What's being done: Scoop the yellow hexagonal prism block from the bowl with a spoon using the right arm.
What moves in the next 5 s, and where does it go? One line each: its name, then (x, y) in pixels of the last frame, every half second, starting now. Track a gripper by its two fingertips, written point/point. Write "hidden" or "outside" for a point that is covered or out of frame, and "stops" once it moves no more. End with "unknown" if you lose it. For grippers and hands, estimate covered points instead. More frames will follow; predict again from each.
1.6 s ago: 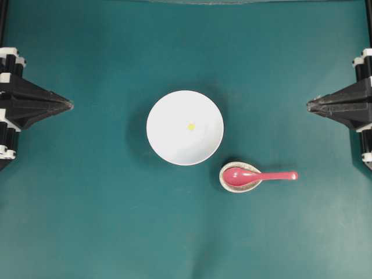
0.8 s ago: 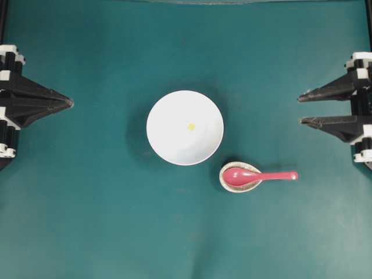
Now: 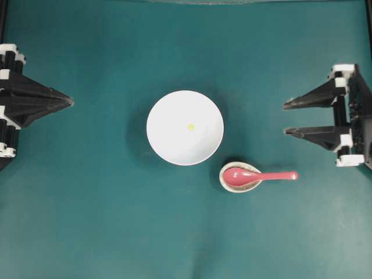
left gripper: (73, 101)/(73, 104) (76, 101)/(76, 105) (78, 102)/(78, 106) (80, 103)/(80, 106) (82, 104)/(82, 107) stops
right gripper: (283, 107)/(284, 131) (277, 127)/(280, 150) (272, 146)/(275, 168) (269, 158)/(272, 179) (268, 164)/(269, 184) (269, 165)/(270, 184) stops

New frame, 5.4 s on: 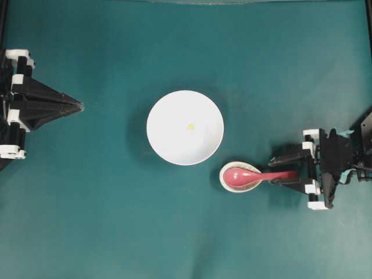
red spoon: (257, 177) (257, 176) (257, 175) (257, 176) (257, 176) (257, 176) (257, 176) (258, 174) (254, 163) (246, 147) (238, 130)
left gripper: (84, 105)/(84, 109) (84, 105)/(84, 109) (84, 105)/(84, 109) (84, 105)/(84, 109) (84, 105)/(84, 109) (84, 105)/(84, 109) (84, 105)/(84, 109) (83, 105)/(83, 109) (81, 105)/(81, 109) (78, 105)/(78, 109) (74, 105)/(74, 109)
right gripper: (269, 164)/(269, 182) (266, 166)/(267, 182) (267, 168)/(266, 179) (266, 168)/(267, 181) (265, 168)/(266, 182) (264, 169)/(265, 182) (264, 170)/(264, 181) (267, 169)/(266, 179) (265, 157)/(263, 168) (258, 140)/(257, 151) (252, 123)/(250, 134)

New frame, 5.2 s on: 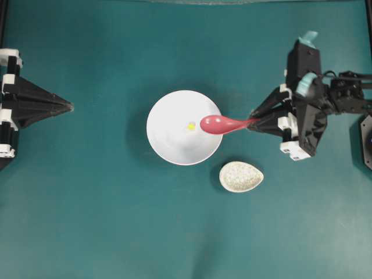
red spoon: (235, 124) (230, 121) (225, 119) (220, 117) (220, 121) (219, 126) (217, 126) (213, 124) (209, 123) (203, 125) (195, 126)
yellow hexagonal prism block: (191, 127) (191, 127) (191, 127) (191, 127) (191, 127) (191, 127) (190, 127) (186, 127) (181, 128) (175, 128) (167, 128)
right gripper: (250, 116)/(248, 127) (243, 115)/(241, 125) (236, 114)/(235, 123) (230, 113)/(228, 120) (229, 117)/(227, 124) (227, 120)/(226, 128) (224, 120)/(223, 128) (221, 118)/(220, 125) (217, 118)/(216, 125) (211, 120)/(210, 128) (203, 121)/(202, 128)

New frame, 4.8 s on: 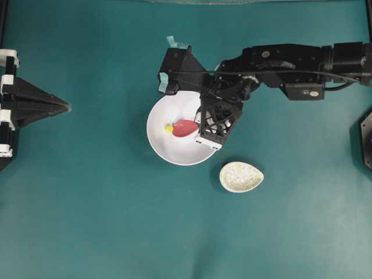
red spoon: (197, 126) (193, 125) (188, 124) (186, 124) (184, 124) (184, 124) (184, 124) (189, 123) (193, 120) (191, 115) (189, 110)
yellow hexagonal prism block: (169, 128) (165, 127) (161, 126) (161, 125) (160, 125) (159, 124) (158, 125) (162, 123) (166, 120) (165, 114) (165, 109)
right gripper: (205, 121)/(204, 128) (201, 120)/(200, 128) (197, 119)/(196, 127) (195, 119)/(193, 126) (193, 119)/(192, 126) (193, 119)/(191, 126) (190, 119)/(189, 127) (194, 118)/(192, 126) (198, 116)/(196, 123) (198, 110)/(196, 119) (199, 105)/(196, 115)

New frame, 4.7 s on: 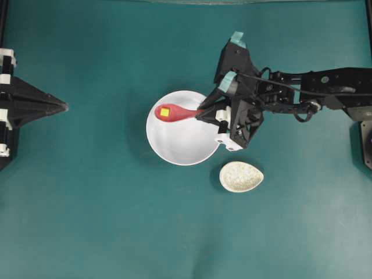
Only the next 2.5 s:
red spoon: (190, 113) (189, 108) (187, 103) (199, 99) (203, 95) (205, 97)
yellow hexagonal prism block: (165, 112) (165, 107) (165, 101) (176, 98) (184, 94) (185, 96)
right gripper: (198, 108)/(196, 117) (199, 103)/(197, 113) (200, 98)/(198, 109) (212, 95)/(210, 106) (216, 92)/(214, 102) (217, 94)/(215, 104)

